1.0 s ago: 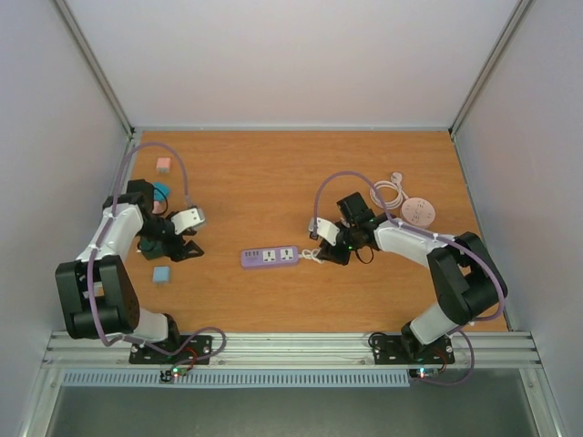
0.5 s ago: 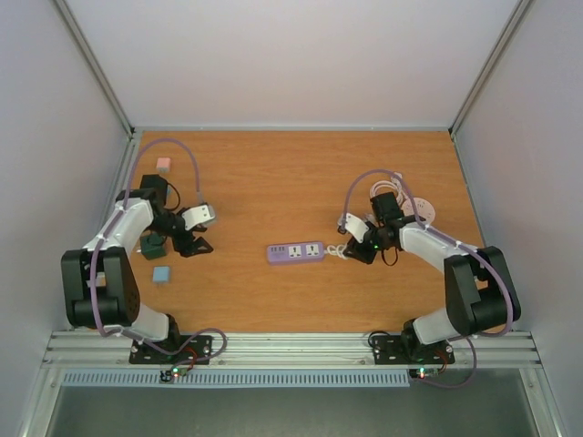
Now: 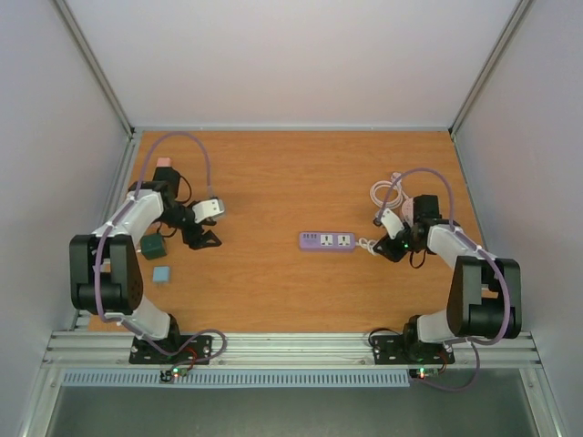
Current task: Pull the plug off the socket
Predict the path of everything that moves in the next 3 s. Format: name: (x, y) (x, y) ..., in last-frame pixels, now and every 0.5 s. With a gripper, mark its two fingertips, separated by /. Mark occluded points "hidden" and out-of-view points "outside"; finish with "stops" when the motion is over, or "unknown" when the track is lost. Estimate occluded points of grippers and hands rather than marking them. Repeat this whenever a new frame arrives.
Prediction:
purple power strip with white cord: (334, 241) (361, 234) (375, 236) (386, 239) (394, 240) stops
robot's left gripper: (219, 222)/(223, 243) (220, 217)/(224, 237) (225, 214)/(229, 234) (223, 192)/(231, 212) (184, 142)/(206, 160) (141, 147)/(168, 153) (137, 180)/(168, 182)
robot's right gripper: (376, 250)/(380, 241) (402, 250)/(407, 243) (416, 256)/(423, 248) (424, 218)/(435, 208) (382, 166)/(398, 144) (359, 172)/(378, 153) (358, 206)/(378, 191)

